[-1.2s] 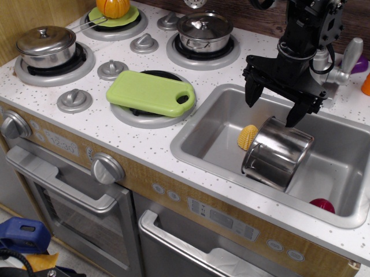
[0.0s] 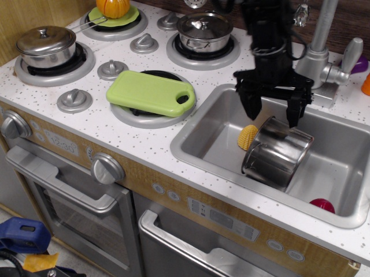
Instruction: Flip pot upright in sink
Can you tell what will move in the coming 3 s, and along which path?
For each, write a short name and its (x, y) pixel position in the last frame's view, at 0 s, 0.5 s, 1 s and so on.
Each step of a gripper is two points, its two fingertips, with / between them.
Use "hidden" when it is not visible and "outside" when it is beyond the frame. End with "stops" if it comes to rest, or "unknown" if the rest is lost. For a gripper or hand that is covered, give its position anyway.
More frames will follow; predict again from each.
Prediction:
steel pot: (277, 154) (278, 154) (284, 159) (299, 166) (287, 158) (272, 150) (278, 154)
black robot gripper: (253, 120)/(292, 128) (258, 127)/(299, 122) (266, 143)/(313, 134) (297, 159)/(333, 150) (301, 154)/(323, 152) (295, 147)/(312, 150) (291, 148)/(319, 145)

